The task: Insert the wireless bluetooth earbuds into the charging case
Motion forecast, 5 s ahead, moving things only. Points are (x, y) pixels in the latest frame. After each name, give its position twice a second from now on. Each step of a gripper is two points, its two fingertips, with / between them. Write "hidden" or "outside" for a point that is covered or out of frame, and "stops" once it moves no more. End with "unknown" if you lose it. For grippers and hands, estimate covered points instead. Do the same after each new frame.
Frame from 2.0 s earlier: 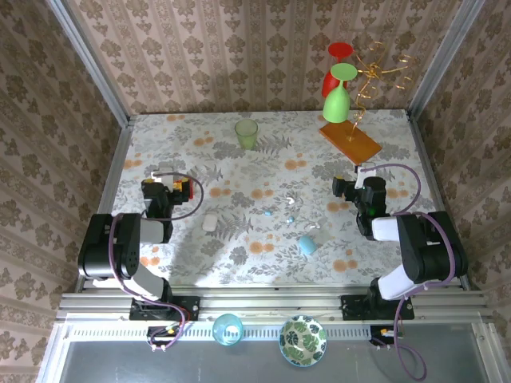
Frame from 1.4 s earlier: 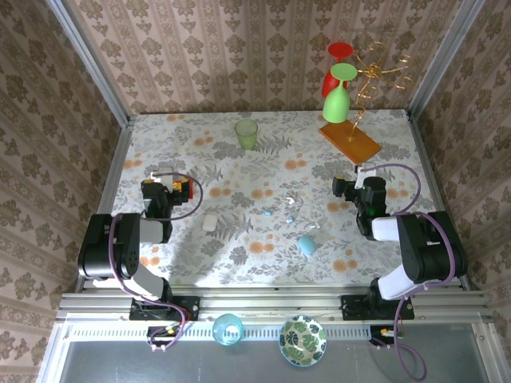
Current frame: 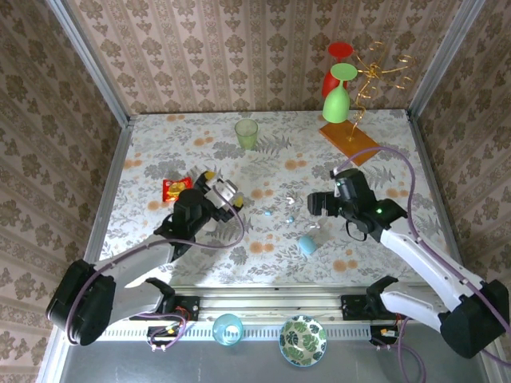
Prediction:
light blue charging case: (307, 245) (307, 245) (307, 245) (307, 246) (304, 224) (299, 198) (294, 183) (290, 179) (289, 177) (278, 170) (271, 187)
robot's left gripper: (216, 175)/(238, 196) (235, 198)/(249, 226) (238, 202)/(250, 230) (239, 204)/(251, 232) (244, 199)/(258, 226) (266, 188)/(283, 213) (279, 180)/(296, 200) (284, 176)/(297, 190) (287, 178)/(292, 183) (275, 174)/(280, 178) (267, 188)/(270, 193)
robot's right gripper: (314, 199)/(343, 197) (300, 246)/(323, 237) (298, 246)/(314, 238) (299, 244)/(310, 239) (297, 221)/(308, 219) (297, 184)/(306, 188) (294, 170)/(300, 175) (292, 169)/(296, 174) (291, 168)/(295, 174) (289, 167)/(301, 174) (278, 185)/(282, 179)

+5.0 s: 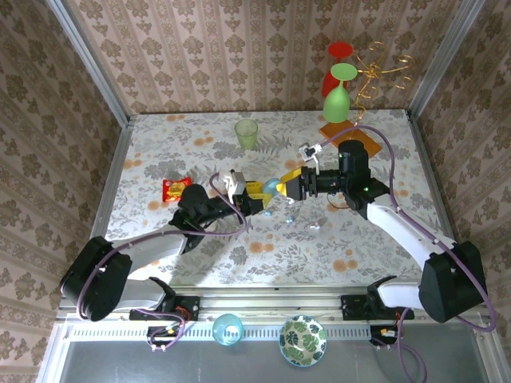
light blue charging case: (271, 187) (272, 182) (272, 177) (272, 172) stops
robot's left gripper: (268, 189)/(270, 194) (270, 193)/(272, 199) (263, 173)/(273, 194) (253, 165)/(271, 191) (262, 167)/(272, 184) (267, 168)/(274, 180) (268, 168)/(275, 181) (270, 166)/(277, 179) stops
robot's right gripper: (278, 187)/(281, 180) (277, 189)/(278, 186) (277, 178)/(278, 178) (278, 166)/(279, 169) (277, 167)/(278, 171) stops

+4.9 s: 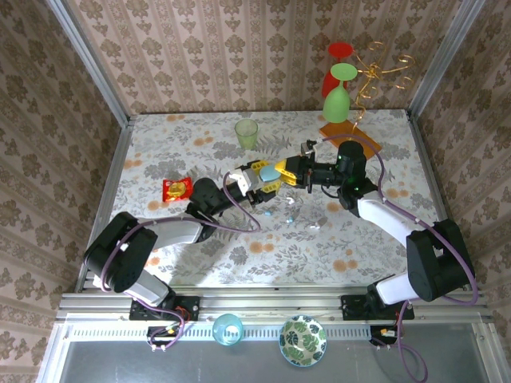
light blue charging case: (270, 173) (270, 172) (269, 173) (269, 173) (267, 175) (265, 182) stops
robot's left gripper: (273, 166)/(281, 181) (273, 166)/(280, 179) (273, 166)/(280, 179) (273, 167)/(279, 178) (270, 170)/(275, 180) (270, 181)/(273, 191) (270, 182)/(273, 193) (271, 186)/(273, 197) stops
robot's right gripper: (276, 169)/(276, 172) (276, 167)/(276, 171) (276, 167)/(276, 171) (276, 166)/(276, 172) (284, 165)/(291, 170) (272, 194)/(282, 175) (272, 186)/(283, 170) (274, 175)/(287, 160) (274, 175)/(287, 159) (270, 182)/(277, 167) (271, 181)/(271, 181)

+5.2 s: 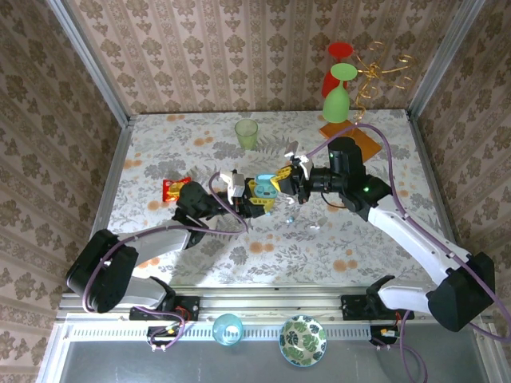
light blue charging case: (266, 186) (267, 184) (267, 182) (267, 182) (267, 182) (263, 179) (253, 176) stops
robot's left gripper: (272, 188)/(274, 199) (270, 181)/(274, 199) (270, 181)/(274, 197) (271, 182)/(274, 195) (272, 184)/(274, 194) (268, 181)/(271, 191) (256, 178)/(260, 187) stops
robot's right gripper: (271, 180)/(271, 180) (273, 177)/(273, 177) (275, 173)/(275, 173) (273, 175)/(273, 175) (273, 176)/(273, 175) (273, 186)/(282, 167) (298, 183)/(317, 177) (292, 203)/(303, 208) (290, 214)/(296, 218) (287, 214)/(291, 216) (285, 214)/(289, 217)

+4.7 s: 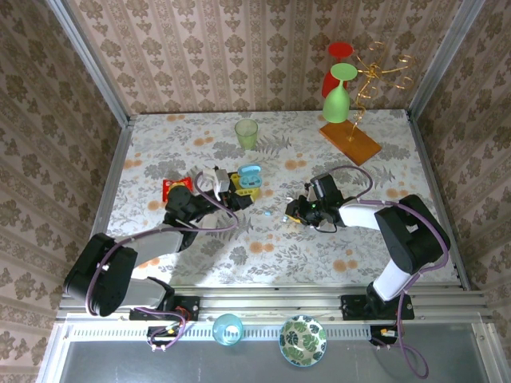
light blue charging case: (250, 176) (249, 176) (241, 177) (232, 178) (232, 178) (223, 174) (216, 171) stops
robot's left gripper: (254, 178)/(258, 187) (254, 178)/(258, 187) (242, 178)/(247, 188) (237, 179)/(242, 188) (236, 179)/(242, 188) (225, 173)/(232, 181) (220, 171)/(228, 179) stops
robot's right gripper: (286, 213)/(289, 215) (283, 214)/(288, 217) (281, 211)/(287, 213) (276, 214)/(283, 215) (275, 211)/(284, 211) (276, 213)/(284, 209) (277, 214)/(282, 209) (279, 214)/(283, 209) stops

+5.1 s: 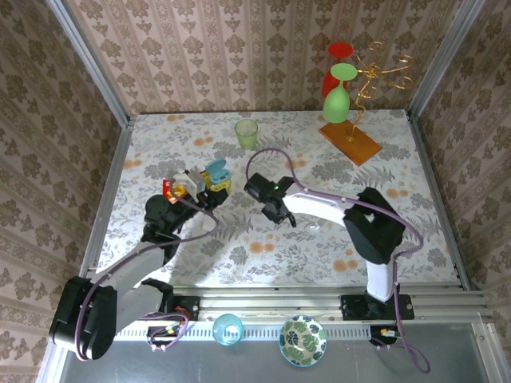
light blue charging case: (218, 172) (231, 176) (240, 180) (248, 187) (253, 190) (254, 190) (254, 189) (254, 189) (249, 184) (246, 185) (243, 185)
light blue earbud: hidden hidden hidden (262, 191) (260, 192) (258, 193) (257, 193) (257, 192) (253, 188) (250, 189) (248, 189)
robot's left gripper: (221, 172)/(229, 180) (235, 178)/(241, 186) (243, 183)/(249, 191) (253, 191)/(256, 200) (257, 192)/(259, 202) (258, 192)/(260, 202) (258, 192)/(261, 202) (258, 190)/(261, 200) (253, 186)/(256, 196) (246, 185)/(250, 195) (247, 186)/(250, 196)
robot's right gripper: (282, 210)/(285, 207) (296, 206)/(299, 206) (290, 200)/(293, 201) (270, 190)/(272, 190) (262, 192)/(263, 191) (260, 193)/(262, 192) (259, 192)/(263, 190) (259, 189)/(269, 184) (267, 187)/(279, 180) (275, 195)/(288, 194) (259, 199)/(271, 197)

